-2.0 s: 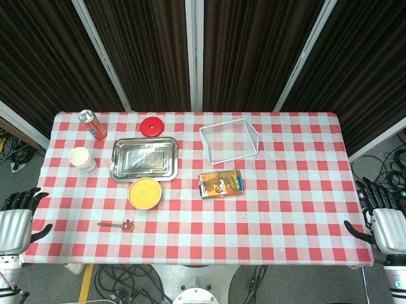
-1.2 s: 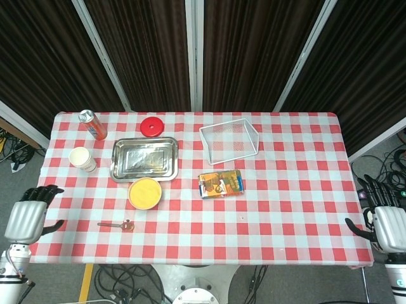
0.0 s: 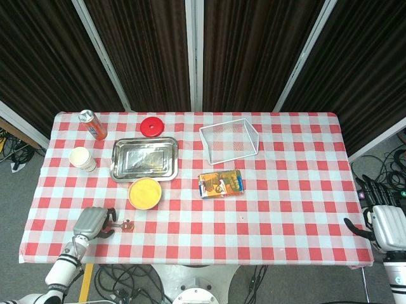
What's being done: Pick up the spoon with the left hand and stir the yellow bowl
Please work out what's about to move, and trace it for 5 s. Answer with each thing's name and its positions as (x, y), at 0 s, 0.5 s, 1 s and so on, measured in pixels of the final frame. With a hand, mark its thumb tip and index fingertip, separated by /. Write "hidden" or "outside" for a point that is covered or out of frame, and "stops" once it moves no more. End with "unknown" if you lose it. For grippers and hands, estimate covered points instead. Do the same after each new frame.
metal spoon: (117, 225) (117, 225) (117, 225) (103, 206) (120, 186) (136, 189) stops
left robot hand: (114, 231)/(115, 220) (113, 227)/(114, 222) (112, 226)/(114, 222) (98, 207)/(98, 203) (114, 184)/(117, 179) (131, 187)/(134, 182) (129, 188)/(132, 181) stops
right robot hand: (344, 219)/(357, 178) (344, 219)/(357, 178) (344, 219)/(356, 177) (347, 217)/(360, 177) (350, 215)/(363, 174) (352, 216)/(365, 175) (351, 216)/(364, 175) (354, 214)/(368, 173) (357, 213)/(373, 171) stops

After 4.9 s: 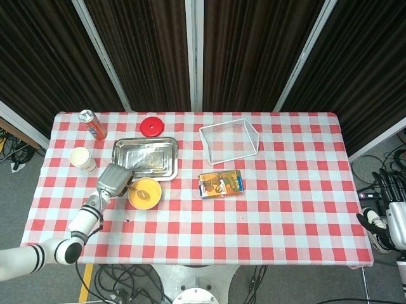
left robot hand: (127, 188)/(130, 182) (125, 185)/(128, 179) (127, 182)/(132, 177) (129, 180)/(137, 176) (134, 184)/(143, 182) (133, 186)/(139, 181) (130, 184)/(138, 180) (131, 185)/(140, 182) (132, 187)/(140, 184) (128, 185)/(133, 180) (129, 183)/(136, 179)

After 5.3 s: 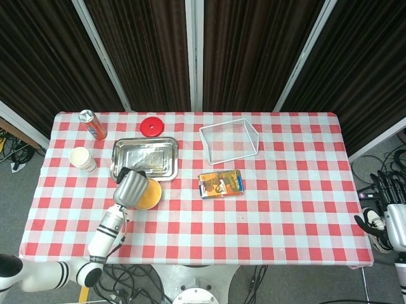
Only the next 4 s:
metal spoon: (137, 188) (139, 188) (138, 187) (135, 188) (140, 187) (141, 184) (140, 174) (139, 164) (141, 165)
left robot hand: (131, 183)/(141, 181) (134, 182)/(144, 179) (132, 180)/(142, 177) (130, 182)/(139, 179) (134, 181)/(145, 177) (135, 179)/(145, 175) (132, 171)/(139, 167) (128, 164)/(132, 152) (127, 168)/(129, 145)

